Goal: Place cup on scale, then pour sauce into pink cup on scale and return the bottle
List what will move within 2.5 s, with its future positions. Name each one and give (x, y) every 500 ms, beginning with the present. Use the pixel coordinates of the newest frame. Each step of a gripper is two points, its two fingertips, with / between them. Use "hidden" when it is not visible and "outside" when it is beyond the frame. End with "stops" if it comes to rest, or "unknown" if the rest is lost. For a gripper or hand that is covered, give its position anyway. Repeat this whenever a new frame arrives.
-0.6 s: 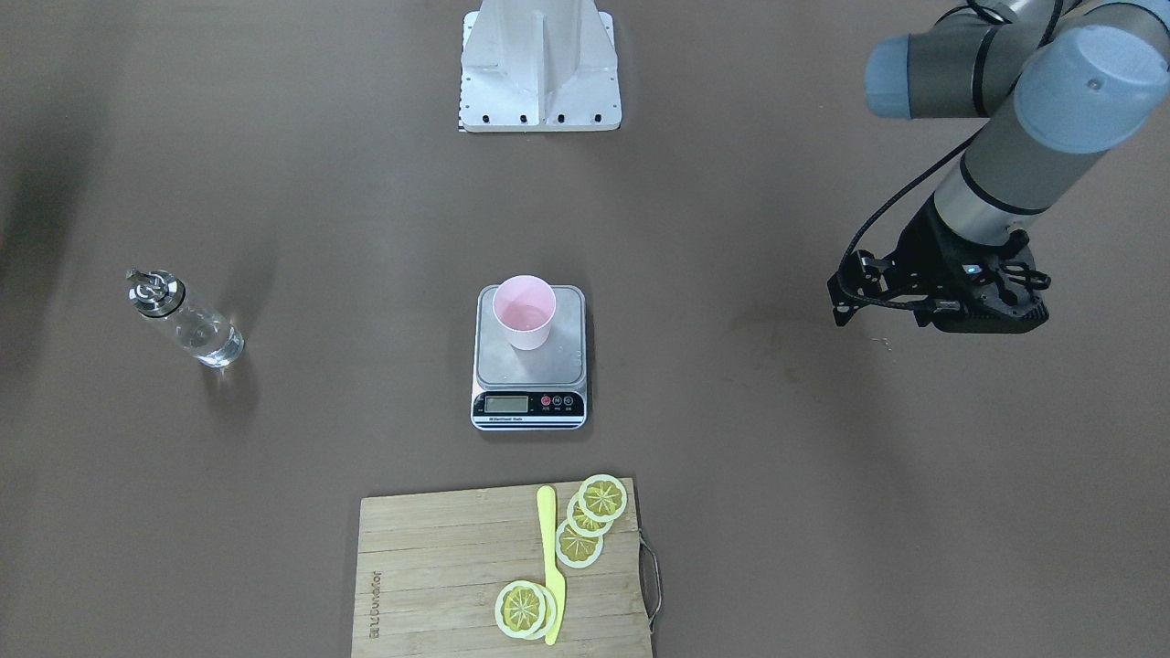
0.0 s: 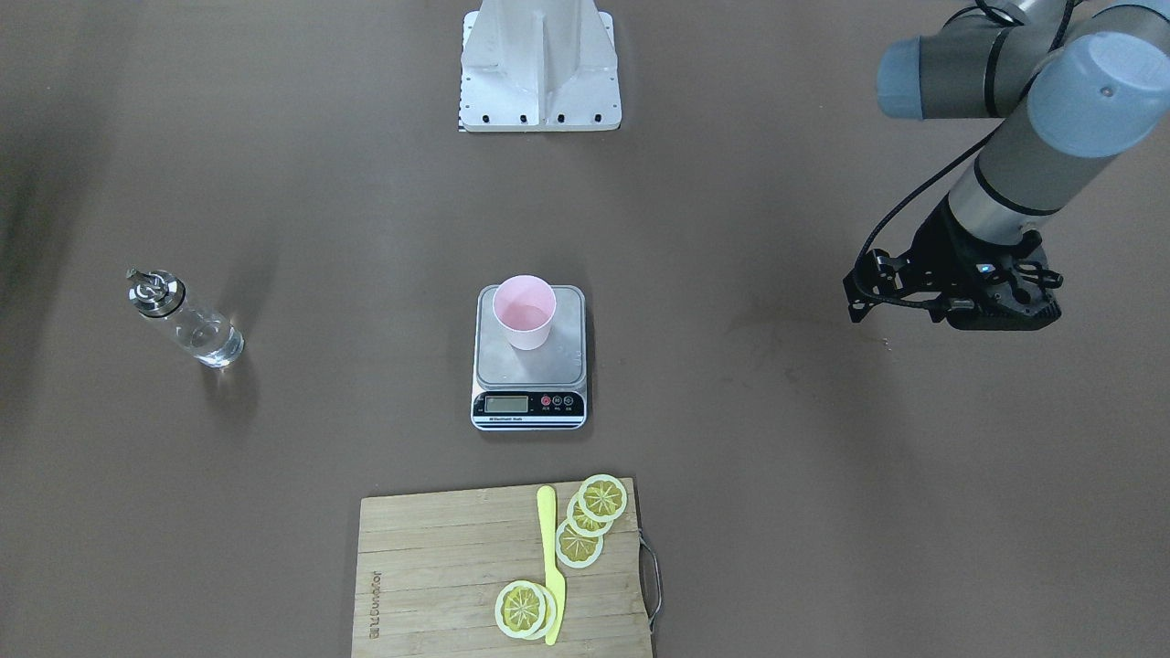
robot's left gripper: (931, 315)/(857, 313) (1063, 319)/(983, 309) outside/(1134, 269) outside/(1168, 252) outside/(1156, 243) outside/(1150, 235)

